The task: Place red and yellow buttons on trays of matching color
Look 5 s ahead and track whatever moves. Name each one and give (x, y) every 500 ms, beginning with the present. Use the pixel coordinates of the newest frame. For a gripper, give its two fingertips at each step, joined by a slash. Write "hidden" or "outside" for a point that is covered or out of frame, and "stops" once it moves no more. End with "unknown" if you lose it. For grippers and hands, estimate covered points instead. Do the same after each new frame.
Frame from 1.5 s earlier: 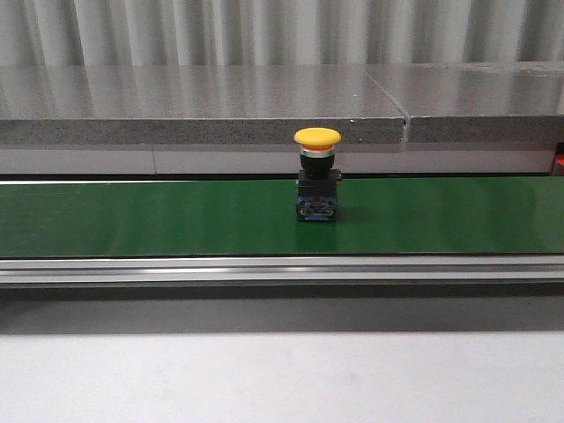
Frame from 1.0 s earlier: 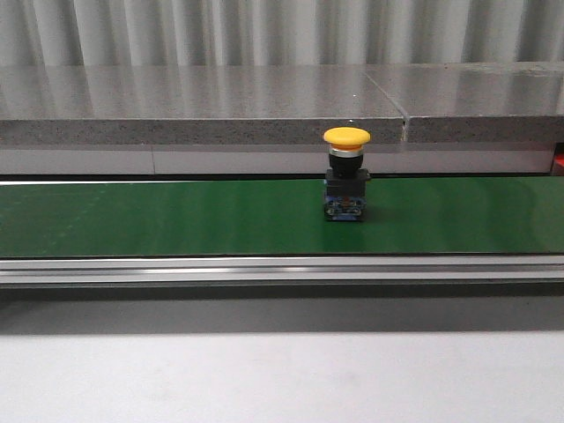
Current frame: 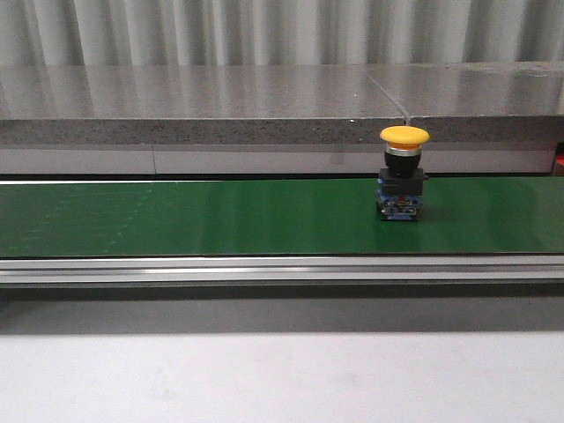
yellow push button: (402, 174) (432, 174) (463, 174) (487, 173) (504, 154) hidden hidden hidden hidden hidden hidden
black gripper: outside outside (455, 121)/(519, 117) (459, 147)/(506, 142) (472, 134)/(516, 128) outside outside outside outside outside outside

